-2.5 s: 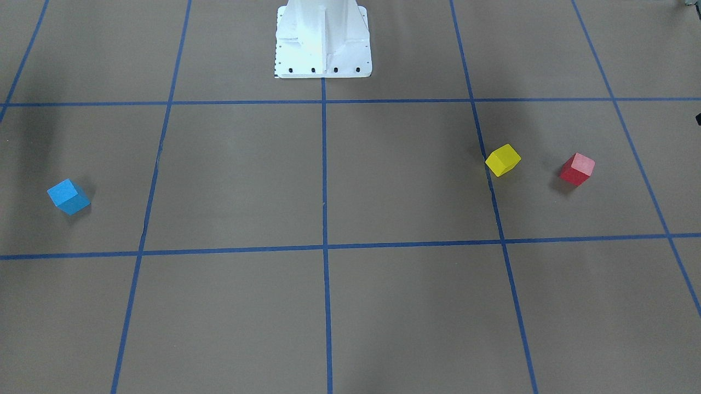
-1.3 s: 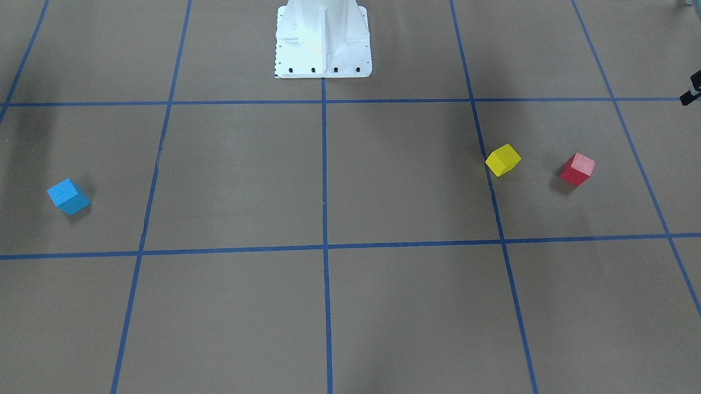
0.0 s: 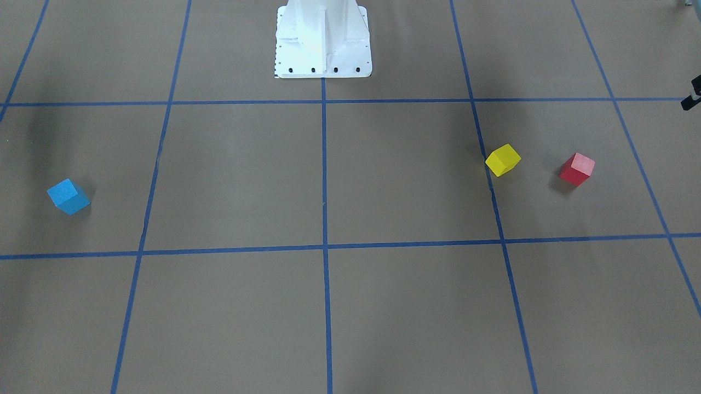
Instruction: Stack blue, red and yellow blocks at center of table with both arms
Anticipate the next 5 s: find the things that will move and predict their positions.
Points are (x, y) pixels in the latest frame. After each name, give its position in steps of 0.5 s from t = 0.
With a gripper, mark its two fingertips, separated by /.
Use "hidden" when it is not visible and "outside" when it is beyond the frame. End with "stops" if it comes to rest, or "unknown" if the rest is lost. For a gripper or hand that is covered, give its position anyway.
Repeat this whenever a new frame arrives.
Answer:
blue block: (68, 197) (68, 197) (68, 197) (72, 199) (80, 202) (87, 206) (214, 197) (304, 191) (317, 189) stops
robot's right gripper: outside (48, 174)/(2, 194) (86, 176)/(49, 196) (85, 185)/(49, 206) (80, 193)/(53, 208) (99, 200)/(77, 212) (226, 194)/(204, 201) (318, 190)/(297, 192) (328, 189)/(306, 190) (334, 188)/(313, 189) (335, 188)/(313, 189)

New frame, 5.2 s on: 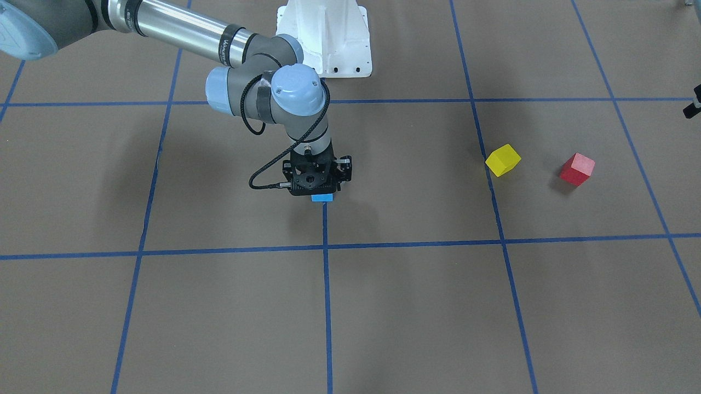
red block: (577, 169) (577, 169) (577, 169) (577, 169) (577, 169) (577, 169) (564, 165) (543, 161) (441, 159) (373, 169) (323, 177)
robot's left gripper: outside/(688, 115) (686, 139)/(648, 136) (640, 154)/(601, 150) (620, 168)/(582, 154) (605, 176)/(569, 159) (604, 179)/(569, 162) (592, 179)/(569, 167) (555, 167)/(535, 158) (456, 160)/(432, 157) (357, 177)/(333, 177) (335, 179)/(312, 178)
robot's right gripper: (337, 186)/(310, 188) (321, 174)/(281, 179) (229, 167)/(188, 173) (202, 169)/(160, 174) (198, 171)/(157, 176) (198, 171)/(157, 176) (198, 171)/(156, 176) (169, 174)/(127, 181) (99, 183)/(52, 192) (72, 187)/(25, 197) (71, 187)/(24, 197)

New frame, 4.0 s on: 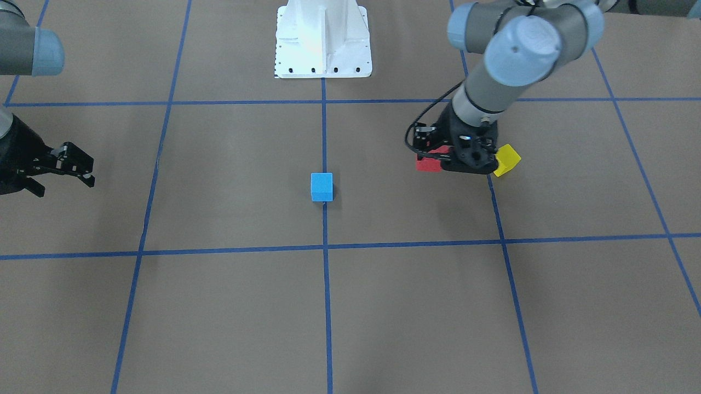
red block: (432, 159) (367, 170) (323, 177) hidden hidden hidden hidden hidden hidden (320, 177) (320, 177)
robot's left gripper: (444, 161)/(420, 158) (352, 178)/(329, 178) (335, 179)/(312, 179) (335, 182)/(312, 181) (333, 182)/(310, 181) (332, 182)/(310, 181) (331, 182)/(309, 180) (333, 181)/(307, 180) (337, 176)/(303, 174) (396, 146)/(356, 141) (479, 127)/(440, 123)
robot's right gripper: (93, 184)/(47, 193) (72, 187)/(24, 197) stops

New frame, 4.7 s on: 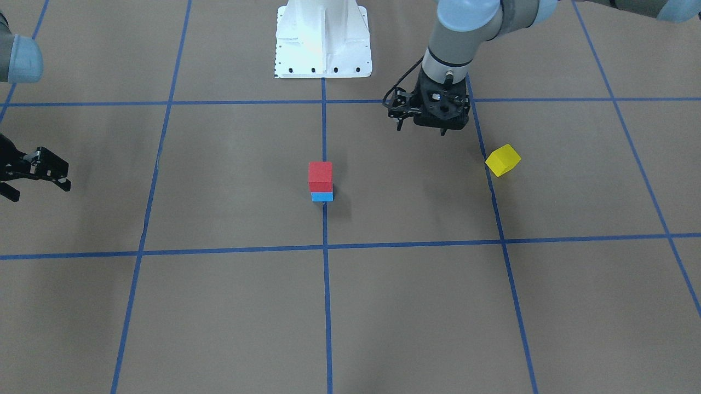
yellow block: (503, 160) (503, 160) (503, 160) (503, 160) (503, 160) (503, 160) (473, 159) (429, 158) (388, 159) (355, 165) (329, 169)
robot's left gripper: (439, 134)/(399, 130) (501, 123)/(463, 122) (518, 127)/(483, 133) (517, 140)/(487, 154) (515, 149)/(486, 164) (514, 153)/(487, 166) (510, 154)/(493, 163) (461, 157)/(441, 164) (397, 155)/(373, 156) (359, 162)/(334, 161) (341, 166)/(315, 165)

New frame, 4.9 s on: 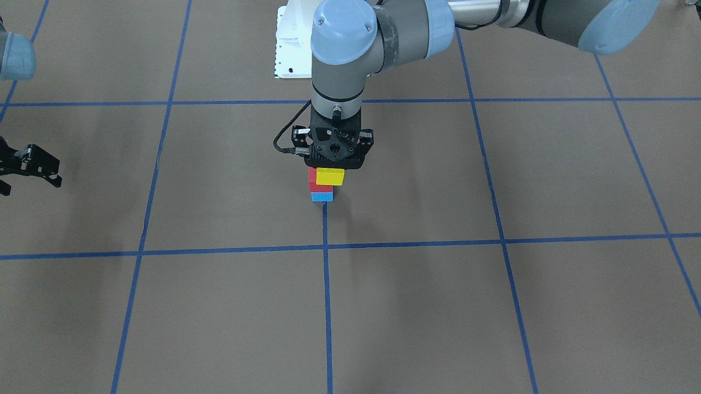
robot's left gripper: (343, 168)/(317, 166) (336, 162)/(311, 160) (333, 161)/(309, 160) (331, 162)/(306, 160) (332, 164)/(307, 162) (332, 165)/(308, 163) (331, 165)/(307, 163) (331, 165)/(307, 163) (332, 165)/(307, 164) (331, 167)/(306, 165) (339, 163)/(297, 160)

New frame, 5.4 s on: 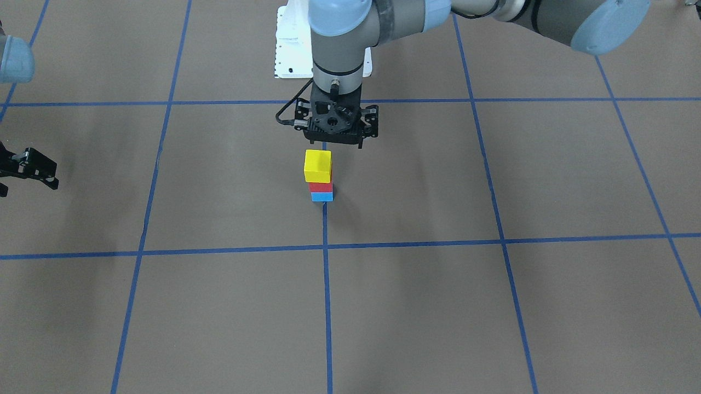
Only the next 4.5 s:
robot's left gripper: (359, 147)/(316, 143) (494, 144)/(448, 134) (671, 161)/(622, 150) outside outside outside stops
robot's right gripper: (55, 186)/(8, 193) (33, 185)/outside outside outside outside stops

